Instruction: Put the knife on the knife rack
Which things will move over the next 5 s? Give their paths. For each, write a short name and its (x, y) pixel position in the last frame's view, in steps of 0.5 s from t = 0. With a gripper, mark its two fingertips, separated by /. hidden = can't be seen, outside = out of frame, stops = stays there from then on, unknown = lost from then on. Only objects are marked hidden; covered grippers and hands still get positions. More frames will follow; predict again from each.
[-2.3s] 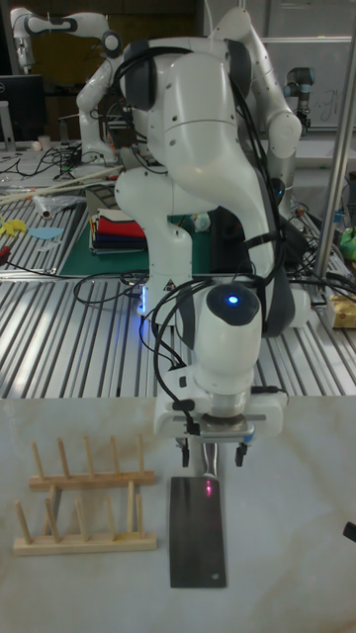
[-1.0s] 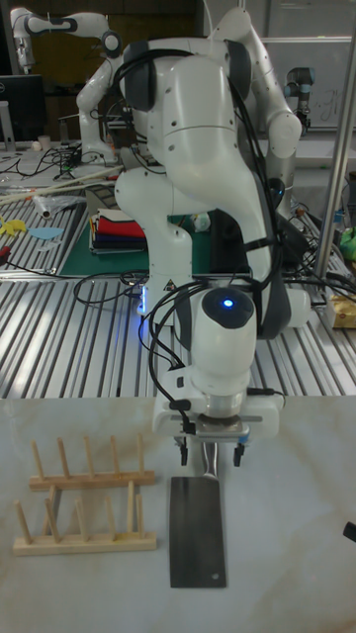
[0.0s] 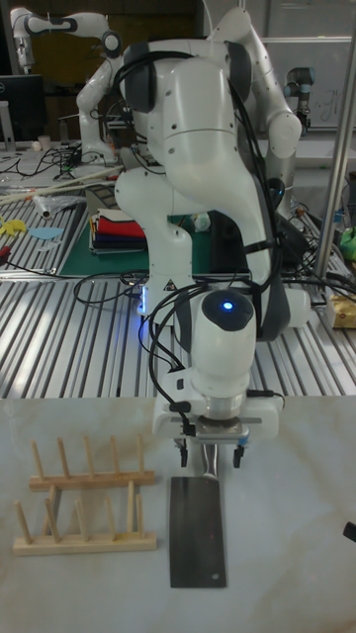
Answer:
robot gripper: (184, 467)/(236, 467) (184, 468)/(237, 468) (185, 469)/(237, 470) (185, 470)/(237, 470) (185, 470)/(237, 471) (185, 470)/(237, 471) (185, 471)/(237, 471) (185, 472)/(237, 472) (185, 472)/(237, 472) (200, 473)/(222, 473) (202, 473)/(220, 473)

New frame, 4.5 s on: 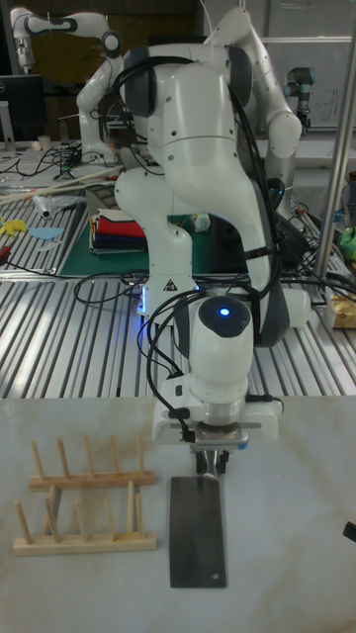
steel cleaver knife: (199, 518) (199, 518) (199, 518) (194, 514) (193, 507) (193, 499) (194, 491) (200, 484) (206, 471) (212, 464) (214, 460)
robot gripper: (200, 473)/(222, 473) (202, 473)/(220, 473) (202, 472)/(219, 472) (201, 466)/(218, 467) (203, 459)/(220, 460) (206, 450)/(223, 451) (209, 441)/(226, 442) (215, 433)/(233, 435) (221, 420)/(240, 422) (226, 411)/(245, 413) (227, 407)/(245, 408)

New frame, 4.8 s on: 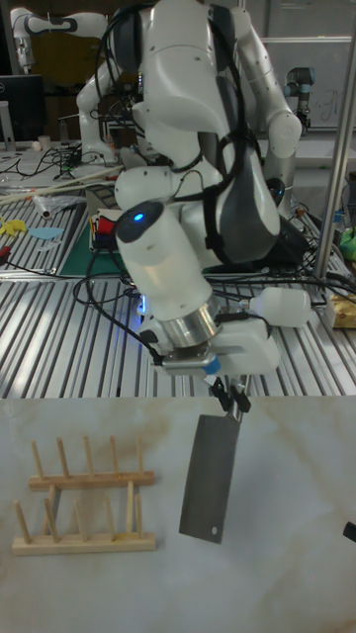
steel cleaver knife: (215, 463) (212, 456) (210, 450) (208, 443) (214, 440) (219, 438) (216, 430) (213, 422) (210, 414) (204, 407) (195, 403)
robot gripper: (228, 409)/(246, 411) (225, 403)/(244, 403) (223, 396)/(241, 396) (220, 389)/(239, 388) (223, 387)/(241, 383) (225, 385)/(243, 378) (222, 378)/(238, 370) (218, 370)/(234, 362) (215, 363)/(230, 354) (208, 357)/(223, 347) (200, 354)/(215, 343)

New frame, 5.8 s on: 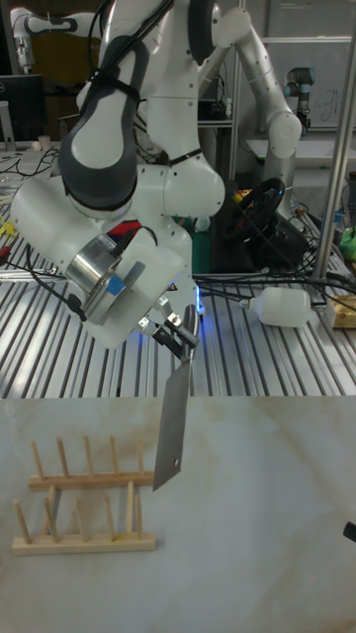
steel cleaver knife: (175, 404) (167, 407) (160, 409) (163, 410) (166, 412) (165, 412) (165, 412) (161, 413) (156, 414) (148, 407) (141, 403)
robot gripper: (182, 355)/(196, 344) (174, 358)/(188, 346) (167, 360)/(181, 348) (167, 361)/(180, 349) (167, 361)/(180, 349) (167, 361)/(180, 349) (167, 361)/(181, 349) (163, 362)/(176, 349) (158, 362)/(171, 350) (150, 358)/(162, 346) (144, 356)/(155, 344)

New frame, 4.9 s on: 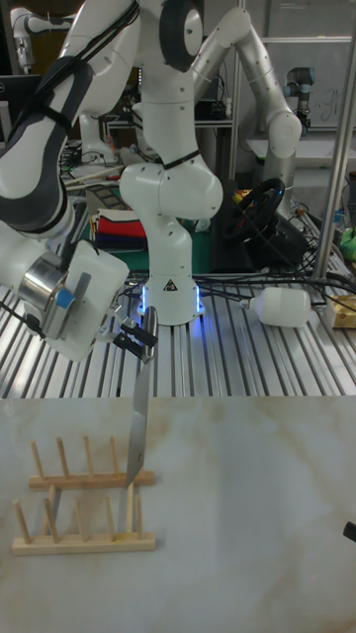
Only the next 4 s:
steel cleaver knife: (141, 402) (140, 407) (139, 412) (138, 416) (136, 421) (134, 426) (133, 431) (133, 437) (133, 441)
robot gripper: (144, 355)/(156, 343) (142, 360)/(154, 347) (141, 364)/(153, 352) (139, 368)/(151, 356) (137, 373)/(149, 360) (135, 378)/(147, 365) (134, 383)/(146, 370) (134, 389)/(145, 376) (134, 393)/(145, 380)

